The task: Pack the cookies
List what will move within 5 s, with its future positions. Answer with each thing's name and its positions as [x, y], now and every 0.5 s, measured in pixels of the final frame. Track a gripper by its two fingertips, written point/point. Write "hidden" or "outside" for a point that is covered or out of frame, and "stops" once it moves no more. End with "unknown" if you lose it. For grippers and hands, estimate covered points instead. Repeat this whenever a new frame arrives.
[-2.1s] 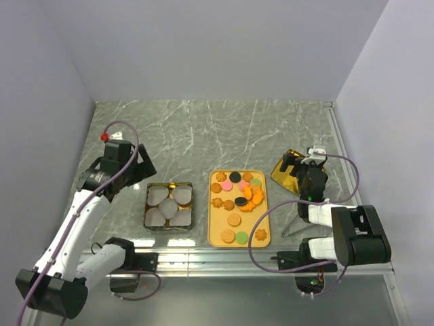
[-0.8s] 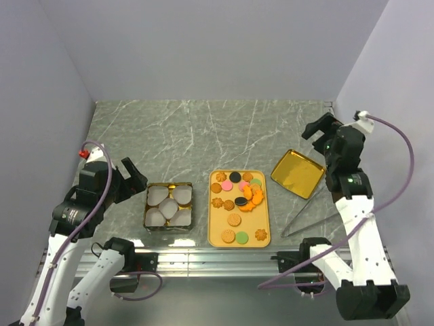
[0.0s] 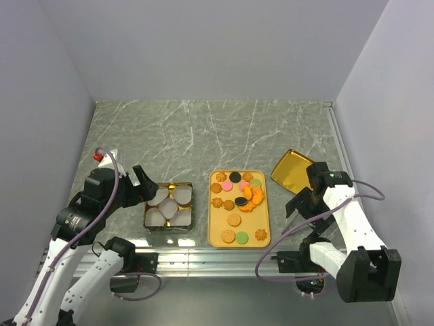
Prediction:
metal tongs: [309, 217] [309, 217] [309, 217] [308, 217] [302, 209] [290, 183] [257, 175] [246, 188] [251, 200] [252, 204] [250, 207]
robot's left gripper: [134, 192]/[157, 185] [136, 192]/[160, 186] [138, 192]/[161, 187] [139, 193]/[162, 187] [139, 193]/[163, 188] [142, 193]/[165, 188] [143, 193]/[165, 188] [144, 192]/[167, 187] stops
robot's right gripper: [289, 218]/[307, 237] [285, 221]/[302, 239] [289, 218]/[302, 236] [294, 218]/[303, 234] [302, 215]/[307, 223] [286, 188]/[292, 193] [247, 176]/[256, 179] [243, 198]/[254, 201] [253, 210]/[264, 213] [250, 215]/[262, 217] [249, 216]/[261, 218]

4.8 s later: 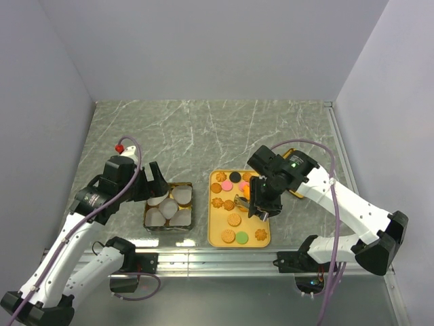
metal tongs: [250, 206] [250, 207] [245, 204] [239, 195] [210, 189] [182, 189] [173, 193] [171, 194] stops
black sandwich cookie: [241, 201] [241, 201] [237, 199] [229, 190] [196, 184] [167, 186] [159, 192] hidden hidden hidden [157, 198]
robot's right gripper: [250, 216]/[261, 218] [249, 217]/[259, 219] [248, 215]/[257, 216] [240, 204]/[249, 205] [216, 198]/[225, 198] [186, 198]/[194, 198] [176, 203]/[184, 202] [172, 202]/[180, 201] [170, 198]/[178, 197] stops

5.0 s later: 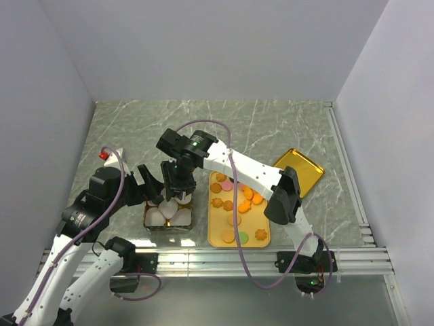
metal tongs: [167, 192] [167, 191] [191, 185] [247, 190] [253, 194] [254, 198] [253, 199] [246, 191] [237, 184] [221, 180] [199, 187]
orange fish-shaped cookie: [248, 192] [248, 192] [248, 192] [248, 192] [248, 192] [247, 192] [245, 192] [235, 187] [223, 181] [205, 176] [183, 186]
robot's right gripper: [168, 200]/[179, 199] [169, 198]/[180, 197] [190, 192]/[202, 191] [250, 201]/[262, 202] [254, 204]/[266, 205] [254, 208]/[265, 209] [254, 212]/[262, 212] [246, 200]/[252, 200] [239, 195]/[245, 195] [225, 190]/[231, 190] [202, 196]/[208, 195]

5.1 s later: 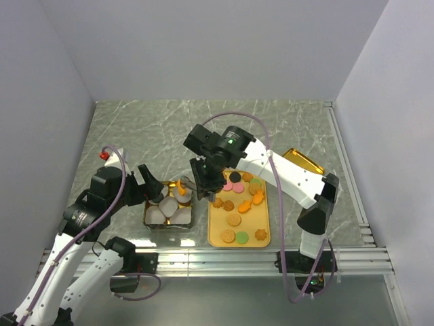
metal tongs: [197, 188] [194, 191] [197, 193] [197, 193] [195, 192] [208, 186] [235, 202] [244, 209] [248, 214] stops
robot's right gripper: [200, 198]/[206, 197] [198, 201]/[203, 200] [200, 204]/[206, 202] [199, 204]/[205, 202] [198, 203]/[207, 201] [211, 196]/[221, 194] [241, 214]/[252, 212] [247, 220]/[259, 218] [251, 224]/[263, 224] stops

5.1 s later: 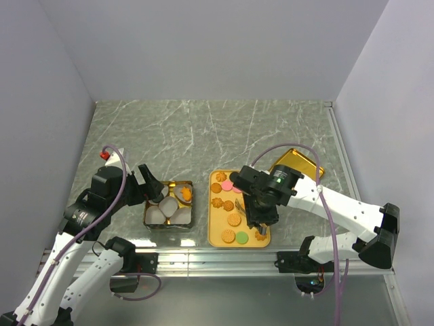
metal tongs: [249, 216] [249, 215] [240, 205] [218, 194] [193, 205] [182, 211] [182, 212] [182, 213] [183, 213] [180, 210] [203, 191]
orange fish-shaped cookie: [245, 206] [243, 202] [234, 193] [210, 180] [181, 190] [165, 197] [165, 198] [168, 200] [170, 201] stops
robot's left gripper: [140, 191]/[162, 185] [140, 191]/[162, 185] [140, 191]/[162, 185] [140, 191]/[162, 185] [126, 181]/[145, 172] [111, 182]/[129, 173] [115, 180]/[134, 171] stops
robot's right gripper: [251, 226]/[263, 225] [253, 228]/[264, 227] [244, 216]/[253, 215] [225, 197]/[234, 196] [196, 221]/[204, 217] [191, 221]/[198, 215] [190, 220]/[197, 215] [193, 223]/[200, 218] [193, 221]/[201, 215] [191, 222]/[201, 214] [206, 203]/[216, 197]

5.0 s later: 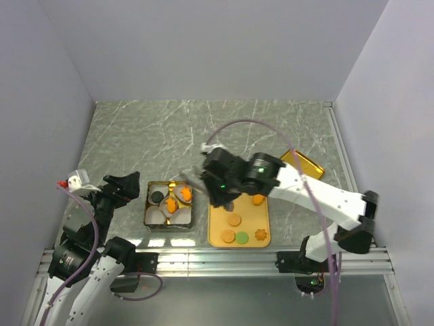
metal tongs: [205, 190] [245, 197] [264, 202] [266, 206] [267, 208] [267, 209] [268, 208] [246, 192] [190, 203] [171, 221] [171, 219]
orange fish-shaped cookie: [258, 198] [258, 198] [258, 198] [259, 197] [259, 197] [259, 196] [260, 194] [234, 176] [172, 189] [153, 211] [154, 210]
robot's right gripper: [212, 201]/[222, 196] [261, 204]/[271, 203] [266, 214]/[276, 213] [270, 217]/[280, 216] [270, 220]/[280, 220] [269, 223]/[279, 222] [271, 219]/[279, 219] [253, 202]/[261, 200] [198, 213]/[205, 208] [180, 229]/[187, 223] [180, 227]/[187, 221]

